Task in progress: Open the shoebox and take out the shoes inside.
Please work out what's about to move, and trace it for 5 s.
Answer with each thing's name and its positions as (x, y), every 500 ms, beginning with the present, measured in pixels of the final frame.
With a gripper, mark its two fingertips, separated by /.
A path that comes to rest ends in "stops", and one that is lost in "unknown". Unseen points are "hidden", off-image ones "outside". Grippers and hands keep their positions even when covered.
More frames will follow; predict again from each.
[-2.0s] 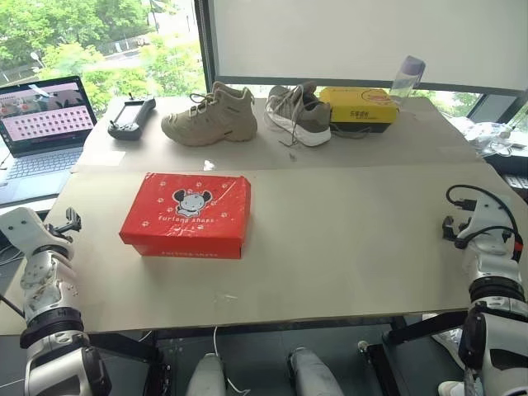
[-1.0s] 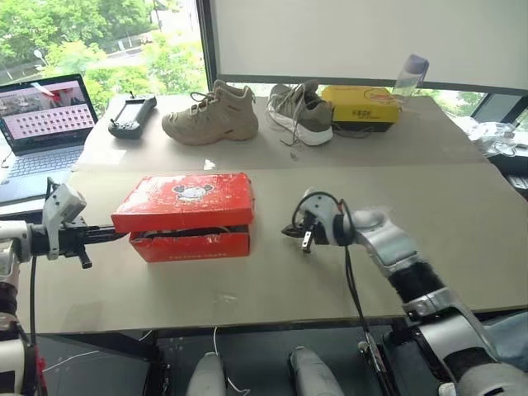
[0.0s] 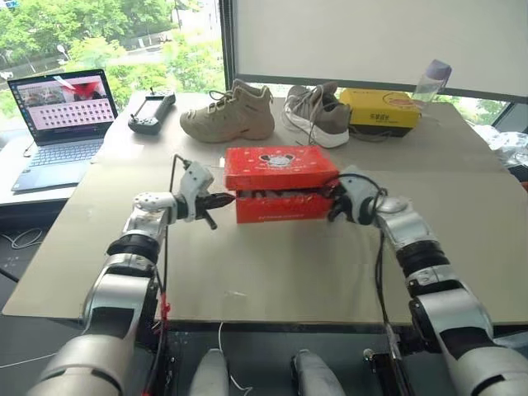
red shoebox: (281, 183) (288, 177) (290, 177) (279, 175) (277, 178) (275, 179) (271, 179) (266, 178) (270, 178) (274, 178) (268, 180)
left gripper: (234, 199)/(233, 196) (246, 200)/(245, 198) (235, 205)/(234, 203) (241, 203)/(240, 200) (235, 203)/(234, 200) (232, 204)/(231, 202) (228, 204)/(227, 202) (224, 204)/(224, 201) (228, 208)/(227, 205) (224, 213)/(223, 211) (227, 210)/(226, 207)
right gripper: (318, 192)/(319, 190) (341, 199)/(342, 196) (364, 191)/(365, 189) (326, 182)/(327, 180) (322, 200)/(323, 198) (320, 201)/(321, 199) (315, 194)/(316, 191) (310, 186)/(311, 184) (311, 212)/(312, 209) (345, 192)/(346, 189) (310, 189)/(311, 187)

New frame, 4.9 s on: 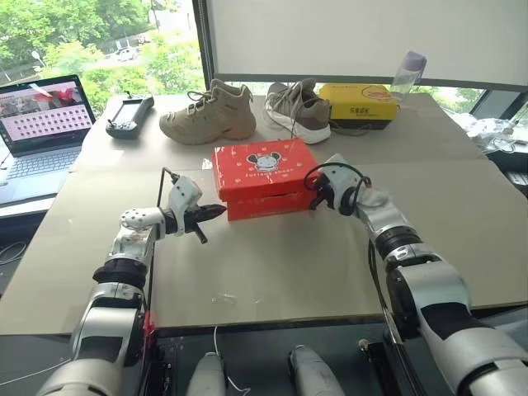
red shoebox: (266, 178) (274, 188) (281, 192) (279, 193) (280, 189) (279, 187) (272, 176) (264, 167) stops
left gripper: (226, 209)/(225, 206) (230, 213)/(229, 210) (228, 220)/(227, 218) (209, 223)/(208, 221) (180, 219)/(178, 216) (176, 219)/(174, 216) (181, 217)/(180, 213) (193, 215)/(191, 212) (195, 218)/(193, 215) (199, 220)/(198, 217) (200, 223)/(199, 220)
right gripper: (309, 186)/(309, 183) (316, 203)/(316, 201) (312, 216)/(313, 214) (291, 237)/(291, 235) (299, 219)/(300, 217) (298, 214)/(299, 212) (285, 174)/(286, 171) (248, 64)/(249, 62) (285, 111)/(286, 108) (268, 192)/(266, 174) (266, 188)/(264, 175)

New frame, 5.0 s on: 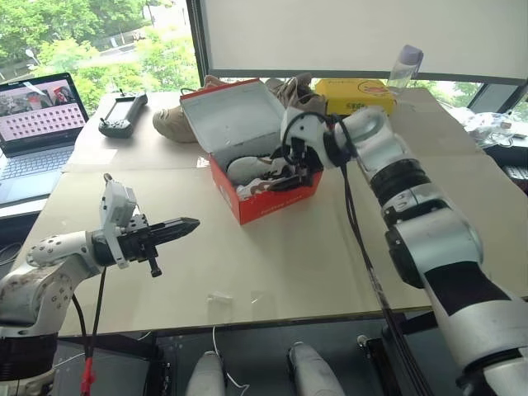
red shoebox: (262, 168) (263, 168) (259, 177) (261, 176) (263, 172) (269, 176) (275, 179) (273, 179) (275, 179) (277, 179) (272, 179)
small white sneaker with brown logo: (269, 188) (271, 188) (272, 204) (271, 215) (265, 209) (319, 167) (374, 125) (410, 169) (422, 176) (433, 182) (422, 180)
small white sneaker with brown logo: (262, 169) (262, 169) (262, 172) (264, 176) (265, 175) (267, 177) (269, 179) (267, 178) (269, 179) (271, 179) (265, 178)
right gripper: (266, 188)/(264, 175) (266, 190)/(265, 176) (262, 210)/(261, 196) (266, 219)/(266, 209) (264, 210)/(264, 203) (316, 168)/(317, 161) (367, 126)/(370, 119) (364, 165)/(370, 157) (315, 165)/(324, 156) (265, 166)/(277, 155) (261, 190)/(265, 173)

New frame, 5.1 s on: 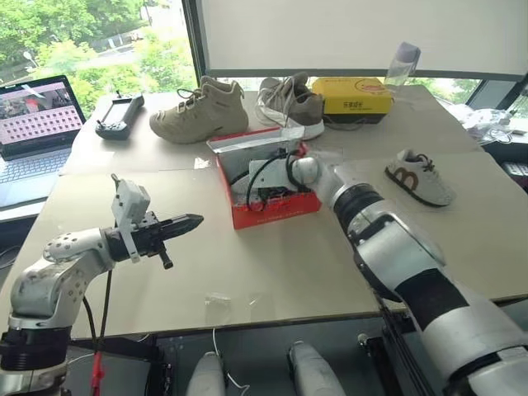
red shoebox: (271, 179) (269, 179) (268, 179) (268, 179) (267, 179) (268, 177) (267, 176) (269, 176) (268, 175) (280, 173) (289, 174)
small white sneaker with brown logo: (419, 179) (417, 179) (416, 178) (418, 178) (415, 177) (416, 177) (416, 177) (416, 177) (416, 177) (434, 181) (441, 187)
small white sneaker with brown logo: (264, 178) (263, 178) (260, 170) (258, 140) (277, 148) (289, 163) (288, 163) (287, 163) (280, 136) (382, 148) (409, 196)
right gripper: (259, 193)/(261, 175) (259, 190)/(261, 176) (260, 174)/(261, 167) (259, 136)/(261, 130) (273, 112)/(276, 108) (283, 130)/(288, 122) (289, 148)/(296, 134) (294, 155)/(298, 141) (295, 135)/(299, 129) (392, 158)/(398, 151) (416, 214)/(425, 206)

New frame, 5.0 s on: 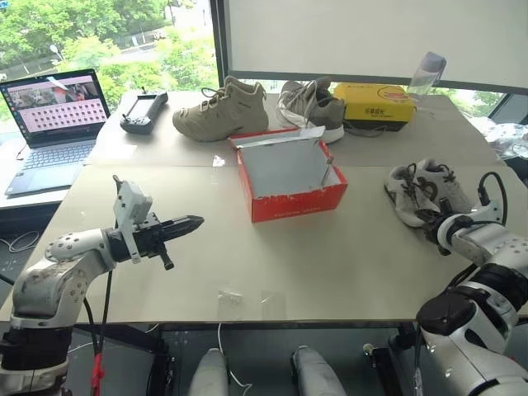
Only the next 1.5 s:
small white sneaker with brown logo: (441, 187) (454, 196) (438, 187) (450, 192)
small white sneaker with brown logo: (409, 196) (422, 206) (406, 198) (417, 201)
left gripper: (205, 219)/(203, 217) (204, 219)/(203, 216) (207, 217)/(205, 215) (182, 198)/(180, 196)
right gripper: (416, 214)/(425, 206) (430, 218)/(442, 208) (482, 211)/(497, 201) (356, 223)/(393, 208)

